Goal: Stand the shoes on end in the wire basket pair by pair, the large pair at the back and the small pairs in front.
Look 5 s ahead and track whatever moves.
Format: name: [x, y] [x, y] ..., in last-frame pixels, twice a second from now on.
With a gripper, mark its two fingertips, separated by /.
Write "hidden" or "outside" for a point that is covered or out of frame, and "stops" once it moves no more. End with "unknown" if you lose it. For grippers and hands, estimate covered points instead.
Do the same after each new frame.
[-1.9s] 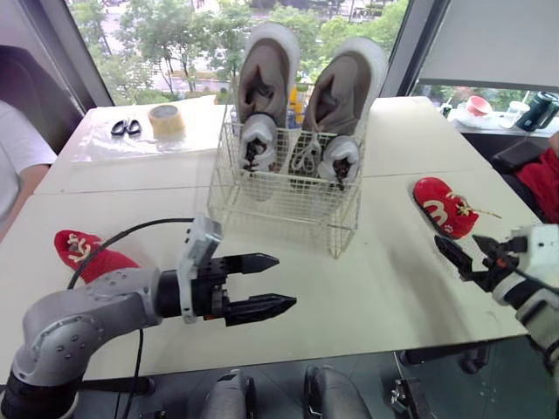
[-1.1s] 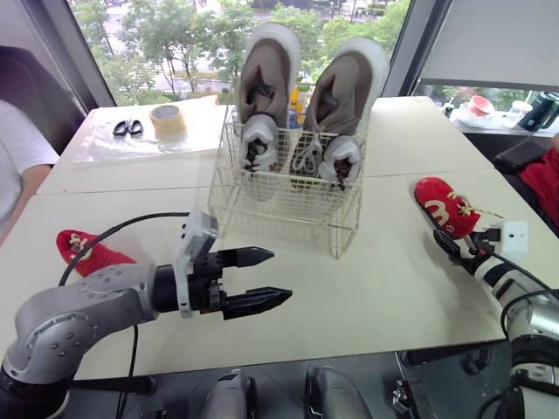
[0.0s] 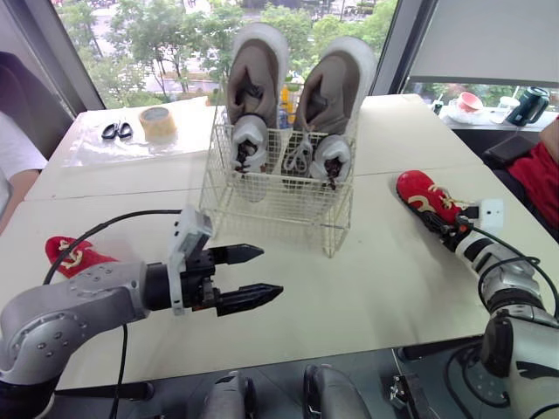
small red shoe: [430, 201] [528, 39] [348, 16] [311, 39] [274, 50] [249, 13] [236, 19] [310, 44] [288, 31] [286, 35] [280, 42]
left gripper: [264, 251]/[284, 288] [192, 113]/[204, 111] [193, 45]/[185, 19] [215, 53]/[216, 34] [225, 52]/[231, 37] [208, 24]/[207, 4] [189, 35]/[186, 17] [260, 63]/[264, 47] [243, 51]/[245, 32] [242, 52]/[244, 36] [242, 99]/[252, 93]
right gripper: [420, 212]/[448, 204] [501, 63]/[556, 39] [325, 56]/[371, 13] [313, 91]/[351, 16] [307, 117]/[336, 24] [365, 7]/[397, 0] [316, 0]/[330, 0] [325, 9]/[330, 0] [339, 0]/[349, 0] [341, 0]/[352, 0] [330, 3]/[336, 0]

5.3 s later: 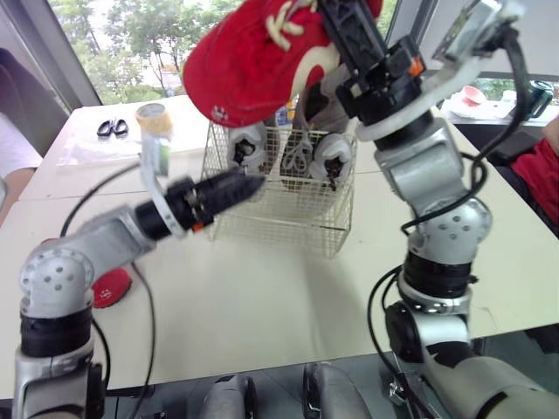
small red shoe: [275, 51] [352, 112] [361, 166] [345, 190] [340, 199] [337, 203] stops
small red shoe: [94, 264] [94, 264] [94, 264] [94, 264] [94, 264] [94, 264] [94, 264] [94, 264] [73, 228] [154, 148] [226, 127]
left gripper: [245, 169]/[266, 179] [221, 201]/[247, 218] [234, 223]/[260, 243] [243, 244]/[269, 262] [213, 221]/[241, 233] [136, 199]/[140, 214] [64, 214]/[31, 242] [82, 254]/[55, 279] [77, 221]/[58, 237] [145, 141]/[154, 187] [197, 124]/[224, 179]
right gripper: [320, 9]/[323, 0] [375, 76]/[369, 84] [378, 130]/[366, 151] [348, 154]/[338, 186] [345, 118]/[342, 164] [337, 130]/[351, 185] [323, 197]/[354, 252] [325, 207]/[357, 265] [326, 210]/[357, 269] [330, 195]/[351, 246] [331, 187]/[346, 233]

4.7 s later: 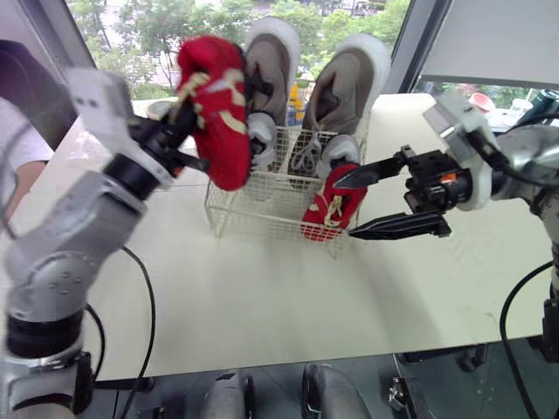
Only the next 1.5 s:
small red shoe: [217, 110] [233, 138] [249, 166] [266, 195]
left gripper: [196, 105]/[223, 170] [197, 136]/[226, 185] [199, 168]/[229, 199] [200, 199]/[231, 214]

